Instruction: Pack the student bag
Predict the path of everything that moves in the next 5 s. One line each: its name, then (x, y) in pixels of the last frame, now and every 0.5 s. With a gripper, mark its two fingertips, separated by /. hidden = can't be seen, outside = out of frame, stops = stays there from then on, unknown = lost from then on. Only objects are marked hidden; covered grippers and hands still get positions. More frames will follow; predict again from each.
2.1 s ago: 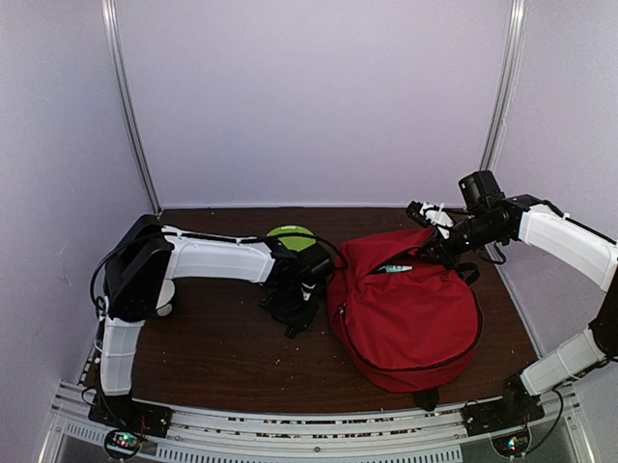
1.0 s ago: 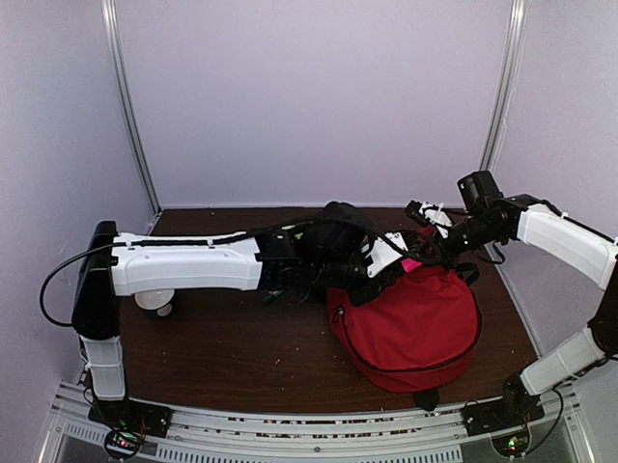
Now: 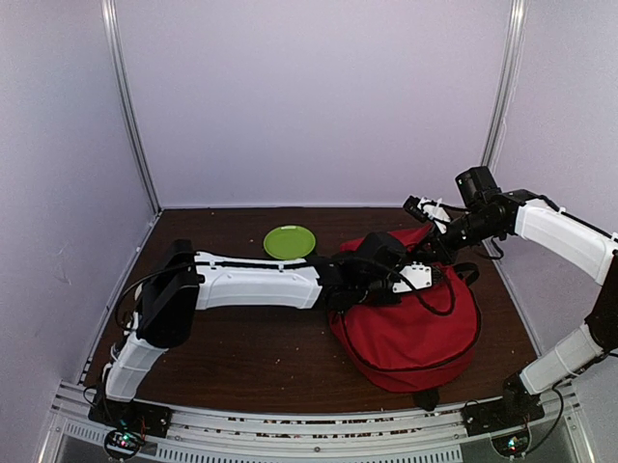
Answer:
white marker with teal cap: hidden hidden hidden hidden (281, 289) (281, 289) (281, 289) (281, 287) (281, 281) (282, 275) (340, 270)
robot's left gripper: (402, 267)/(403, 277) (392, 250)/(394, 260) (388, 248)/(394, 267) (393, 234)/(403, 255) (306, 228)/(320, 242) (284, 265)/(298, 275) (282, 271)/(295, 279) (284, 286)/(290, 290) (283, 295)/(288, 298) (280, 285)/(283, 287) (359, 261)/(361, 264)

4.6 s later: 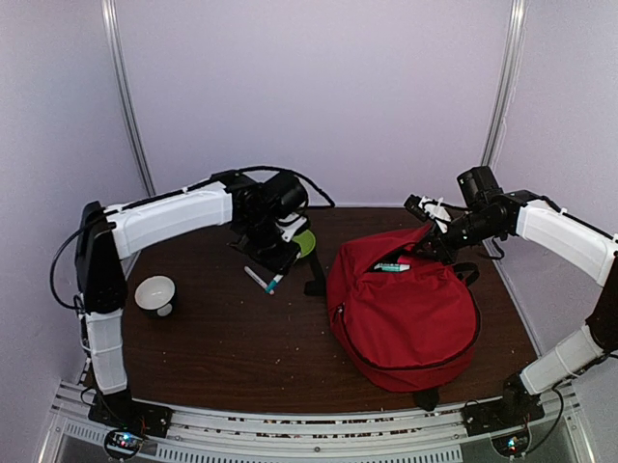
white marker with teal cap: (282, 273) (360, 269) (413, 266) hidden hidden hidden hidden hidden hidden hidden hidden
robot's left gripper: (284, 272)/(287, 274) (377, 263)/(378, 267) (412, 270)/(413, 274) (407, 269)/(406, 272) (401, 255)/(401, 259) (396, 252)/(396, 264) (392, 250)/(393, 271) (401, 258)/(405, 282) (305, 245)/(324, 255) (263, 265)/(281, 262) (257, 281)/(273, 274)

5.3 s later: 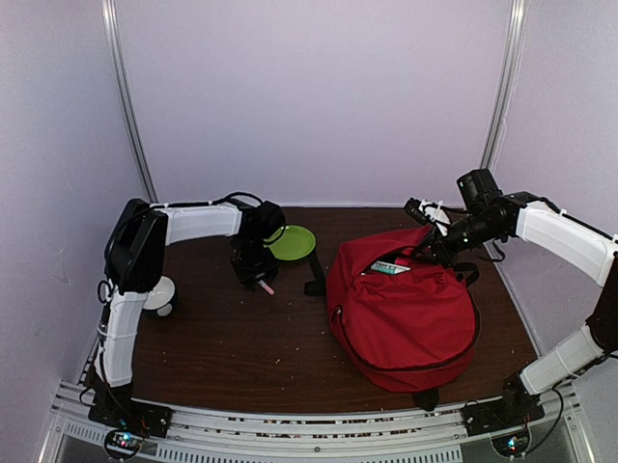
white marker with pink cap: (259, 281) (258, 282) (253, 307) hidden (252, 314) (252, 314) (253, 315) (277, 321) (300, 333) stops
robot's left gripper: (254, 290)/(269, 283) (259, 287)/(263, 286) (246, 309)/(248, 309) (255, 353)/(259, 356) (226, 294)/(244, 296) (240, 301)/(256, 302) (249, 312)/(263, 313) (275, 320)/(285, 324) (294, 330)/(301, 340) (295, 319)/(305, 329) (294, 331)/(304, 337)

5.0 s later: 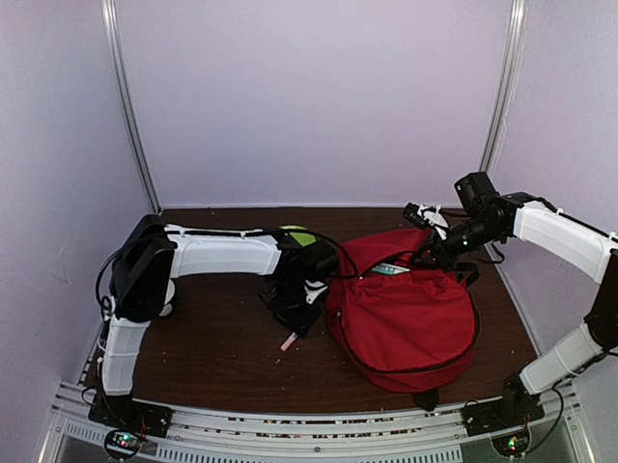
white marker with pink cap: (299, 331) (298, 330) (296, 314) (345, 269) (403, 239) (417, 247) hidden hidden hidden hidden hidden
robot's left gripper: (294, 331)/(304, 337) (293, 333)/(299, 337) (288, 327)/(291, 329) (341, 272)/(343, 275) (401, 243)/(403, 247) (414, 263)/(415, 267) (400, 273)/(400, 276) (395, 258)/(396, 262) (392, 256)/(394, 269) (384, 267)/(385, 281) (369, 257)/(378, 276)
robot's right gripper: (410, 261)/(410, 261) (410, 262)/(410, 261) (410, 262)/(410, 261) (409, 262)/(409, 262) (409, 261)/(409, 260) (410, 258)/(410, 258) (410, 258)/(410, 257) (413, 254)/(413, 254) (413, 254)/(413, 254) (411, 256)/(411, 256) (418, 255)/(420, 248)

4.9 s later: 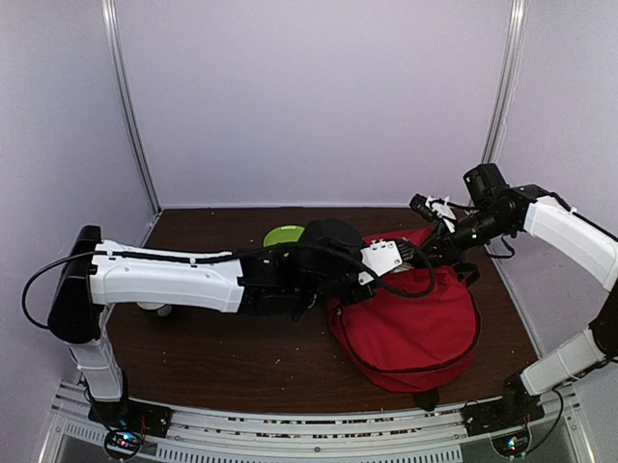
red backpack: (403, 310) (403, 311) (403, 312) (403, 313) (403, 313) (403, 312) (395, 312) (385, 315) stops
robot's left gripper: (373, 253)/(380, 271) (340, 263)/(367, 292) (321, 277)/(347, 293) (323, 280)/(346, 293) (327, 285)/(348, 297) (330, 284)/(349, 296) (309, 278)/(329, 287) (297, 277)/(319, 285) (309, 295)/(325, 299) (315, 307)/(329, 308) (321, 306)/(333, 307)
robot's right gripper: (415, 258)/(417, 252) (426, 275)/(426, 266) (398, 285)/(398, 269) (380, 287)/(381, 268) (374, 288)/(374, 279) (379, 282)/(379, 282) (352, 281)/(352, 281) (333, 256)/(337, 252) (331, 265)/(336, 259) (337, 295)/(344, 285) (339, 293)/(339, 293)

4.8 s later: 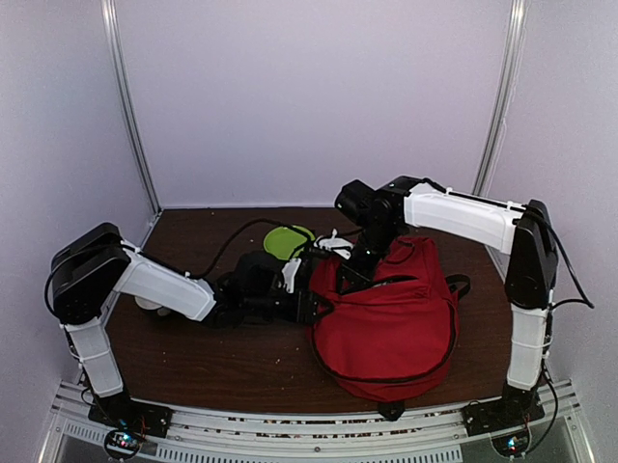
robot's left gripper: (319, 307)/(333, 308) (326, 302)/(334, 303) (332, 299)/(333, 299) (327, 296)/(328, 296) (321, 296)/(322, 297) (314, 292)/(326, 296) (325, 300)/(327, 300) (325, 298)/(325, 298) (319, 294)/(319, 294) stops
robot's right gripper: (338, 296)/(339, 294) (340, 266)/(340, 266) (349, 267)/(355, 256) (346, 290)/(353, 280) (369, 255)/(369, 255) (374, 269)/(383, 256) (379, 271)/(385, 262) (387, 247)/(388, 247) (355, 259)/(361, 246) (336, 272)/(346, 262) (329, 280)/(337, 274)

